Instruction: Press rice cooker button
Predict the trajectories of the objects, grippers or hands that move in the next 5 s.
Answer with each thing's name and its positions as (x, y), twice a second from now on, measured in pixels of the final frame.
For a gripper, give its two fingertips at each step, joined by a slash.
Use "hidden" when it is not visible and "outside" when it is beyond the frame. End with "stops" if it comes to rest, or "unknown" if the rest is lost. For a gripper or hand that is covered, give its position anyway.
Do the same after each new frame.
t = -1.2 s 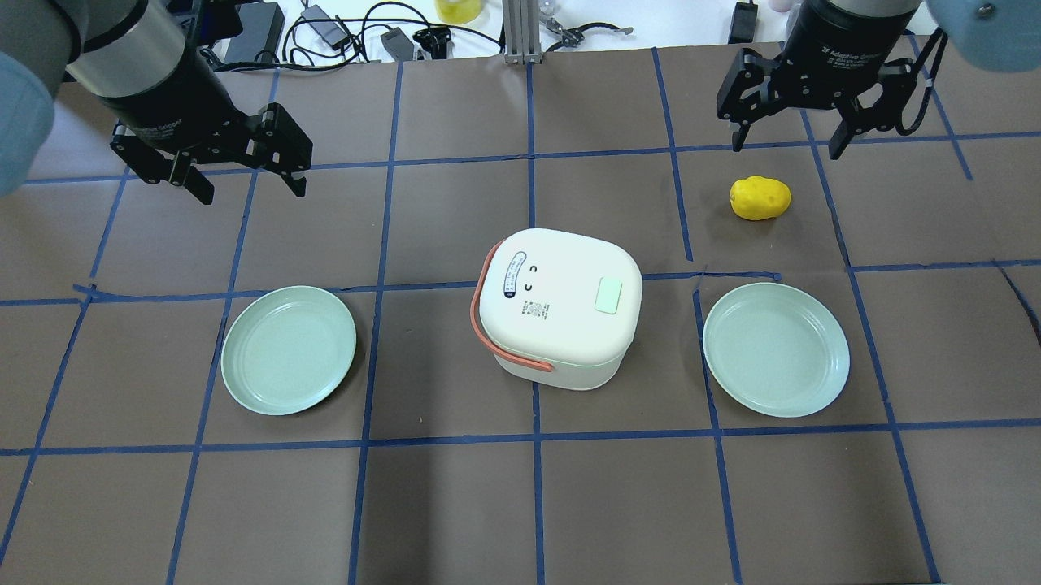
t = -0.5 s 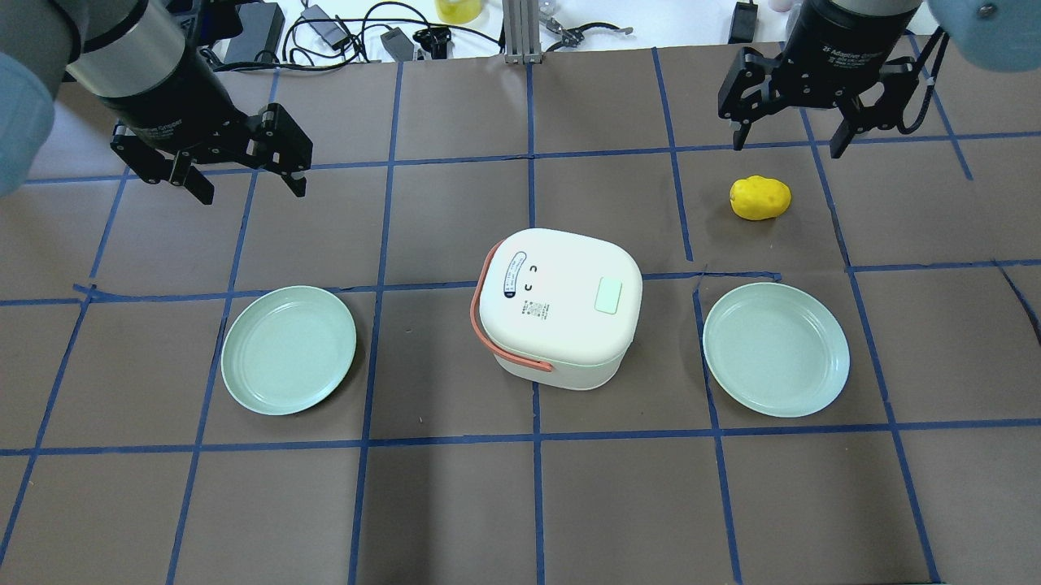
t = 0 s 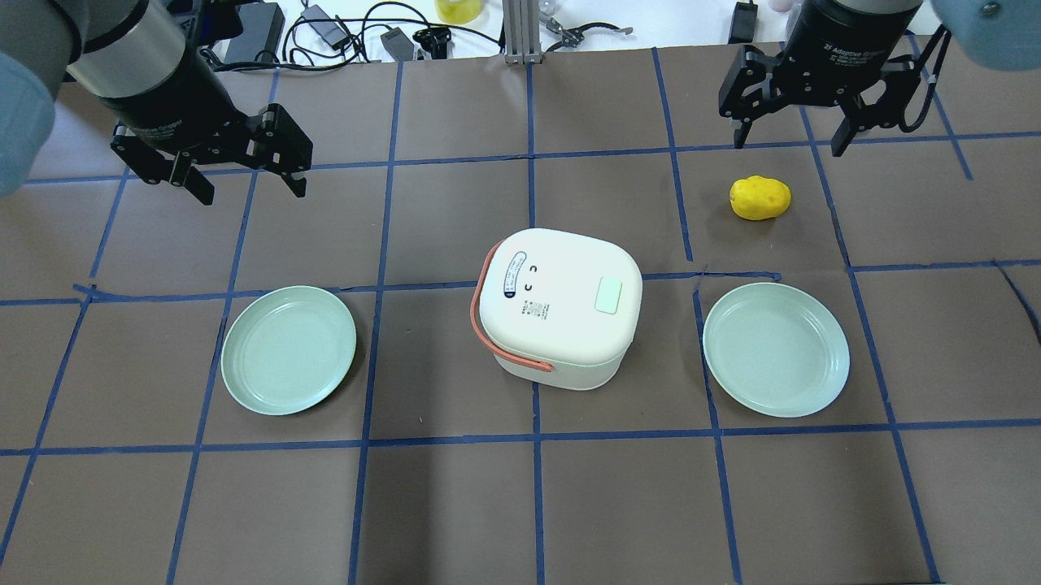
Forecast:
white rice cooker lid: (560, 296) (560, 296) (560, 296) (560, 296) (560, 296) (560, 296) (539, 279) (514, 258) (491, 239) stops
robot's right gripper: (742, 141)/(833, 148) (731, 143)/(818, 152) (684, 203)/(702, 205) (637, 249)/(637, 249) (621, 278)/(621, 278) (611, 286)/(612, 286) (611, 288)/(612, 288) (603, 206)/(644, 208) (672, 119)/(761, 124) (745, 103)/(835, 106) (760, 104)/(850, 108)

